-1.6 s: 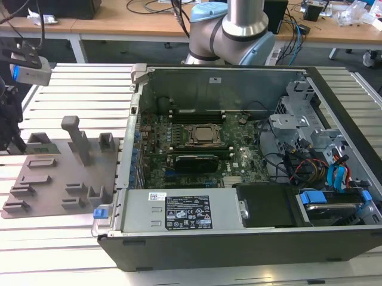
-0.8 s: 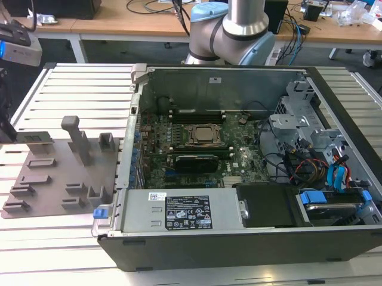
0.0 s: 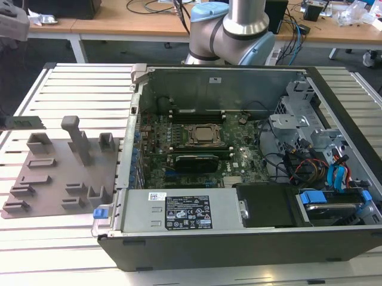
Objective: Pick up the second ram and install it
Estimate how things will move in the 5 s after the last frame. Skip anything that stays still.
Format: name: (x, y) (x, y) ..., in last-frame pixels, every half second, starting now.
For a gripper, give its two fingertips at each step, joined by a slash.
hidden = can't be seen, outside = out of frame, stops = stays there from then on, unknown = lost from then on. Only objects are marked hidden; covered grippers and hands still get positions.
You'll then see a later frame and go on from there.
green RAM stick: (0, 123) (0, 120) (0, 116) (10, 115) (27, 115) (45, 115) (68, 116) (83, 116) (101, 116) (115, 116) (130, 116)
gripper: (2, 122)/(1, 124) outside outside (18, 115)/(17, 117) (36, 115)/(35, 117) (55, 115)/(55, 117) (74, 115)/(74, 117) (90, 115)/(90, 117) (105, 116)/(105, 117) (120, 116)/(120, 117) (139, 116)/(138, 118)

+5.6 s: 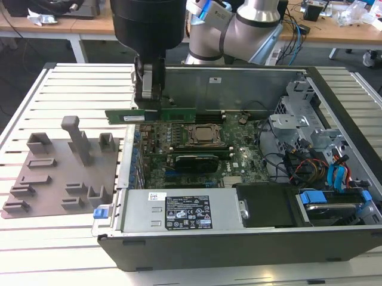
green RAM stick: (151, 116) (171, 116) (191, 116) (211, 116) (214, 115) (218, 114) (219, 115) (219, 118) (219, 122) (218, 124) (216, 120)
gripper: (157, 116)/(157, 117) (172, 115)/(172, 117) (193, 115)/(193, 117) (213, 115)/(213, 117) (223, 116)/(223, 117) (222, 115)/(222, 117) (221, 112)/(221, 114) (220, 117)/(220, 119) (219, 121)/(219, 123) (218, 123)/(218, 125) (216, 118)/(216, 120)

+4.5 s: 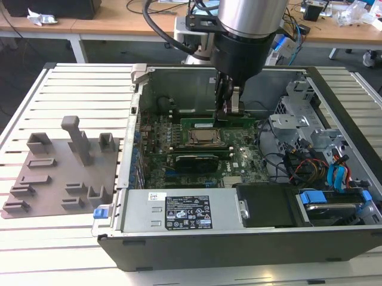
green RAM stick: (218, 124) (216, 120) (215, 120) (214, 122) (214, 122) (214, 123) (213, 126) (213, 129) (212, 132) (211, 136) (211, 138)
gripper: (218, 123)/(218, 125) (216, 118)/(216, 120) (214, 120)/(214, 122) (214, 121)/(214, 122) (214, 121)/(214, 122) (214, 121)/(214, 123) (213, 125)/(213, 127) (212, 129)/(212, 130) (212, 132)/(212, 133) (211, 134)/(212, 136) (211, 137)/(211, 138)

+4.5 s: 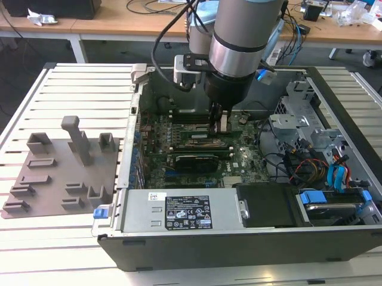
green RAM stick: (211, 136) (211, 138) (210, 141) (209, 143) (208, 145) (206, 144) (204, 144) stops
gripper: (211, 134)/(212, 136) (211, 137)/(211, 138) (211, 139)/(211, 140) (210, 143)/(210, 144) (209, 144)/(209, 145) (208, 143)/(208, 144) (204, 142)/(204, 144) (203, 143)/(203, 145) stops

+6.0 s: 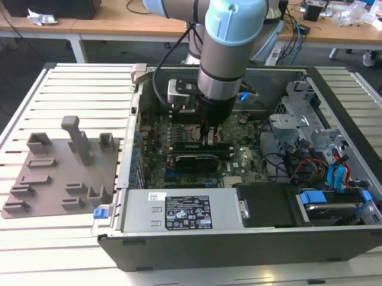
gripper: (203, 146)/(203, 147) (203, 146)/(203, 147) (203, 146)/(203, 147) (203, 147)/(203, 148) (203, 145)/(203, 149) (204, 131)/(204, 131) (204, 130)/(204, 130) (209, 131)/(209, 131) (223, 136)/(223, 136) (224, 141)/(224, 142) (224, 144)/(224, 145)

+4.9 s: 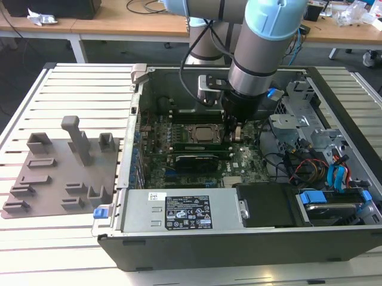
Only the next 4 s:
gripper: (224, 144)/(224, 144) (222, 142)/(222, 142) (210, 142)/(210, 142) (194, 143)/(194, 143) (183, 144)/(183, 145) (186, 143)/(186, 144) (200, 143)/(200, 143) (202, 132)/(202, 132) (202, 131)/(202, 131)

